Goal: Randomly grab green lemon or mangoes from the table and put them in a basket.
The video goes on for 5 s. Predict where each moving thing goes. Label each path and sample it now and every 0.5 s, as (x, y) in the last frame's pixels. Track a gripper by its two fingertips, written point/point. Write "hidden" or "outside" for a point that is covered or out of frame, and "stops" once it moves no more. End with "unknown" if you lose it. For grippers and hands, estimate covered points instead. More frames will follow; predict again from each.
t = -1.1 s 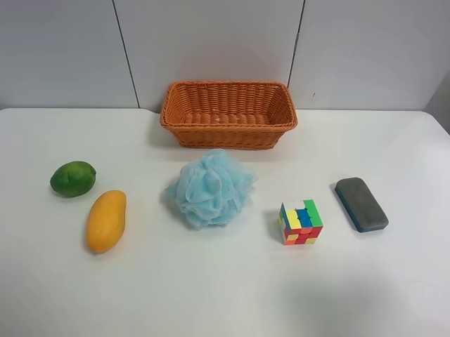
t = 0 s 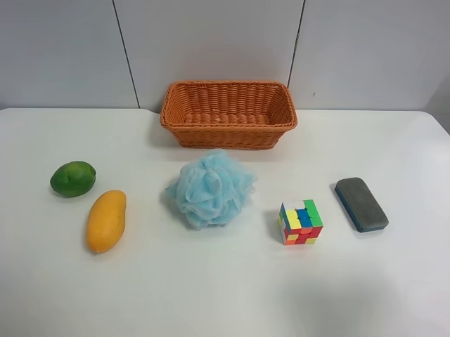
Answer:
yellow mango: (106, 220) (106, 220) (106, 220) (106, 220) (106, 220) (106, 222) (107, 223) (134, 140) (179, 60) (214, 88) (214, 90)
black robot gripper: outside (10, 138)/(41, 135) (58, 189)/(117, 187) (82, 217)/(138, 219) (86, 225)/(141, 227) (88, 227)/(136, 230) (89, 225)/(129, 230) (117, 143)/(156, 146) (165, 65)/(197, 69) (203, 93)/(229, 98) (203, 95)/(229, 100)

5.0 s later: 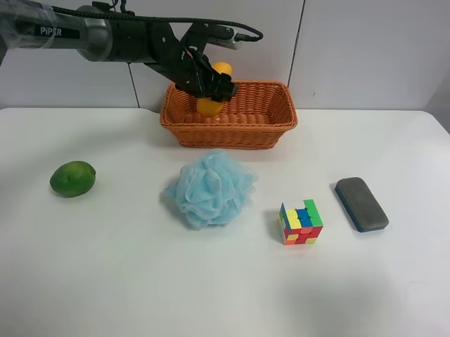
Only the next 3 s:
yellow mango: (214, 90) (222, 114) (227, 113) stops
black robot gripper: (203, 95)/(229, 100) (184, 80)/(223, 90) (153, 47)/(201, 61) (19, 5)/(66, 18) (0, 0)/(1, 16) outside outside

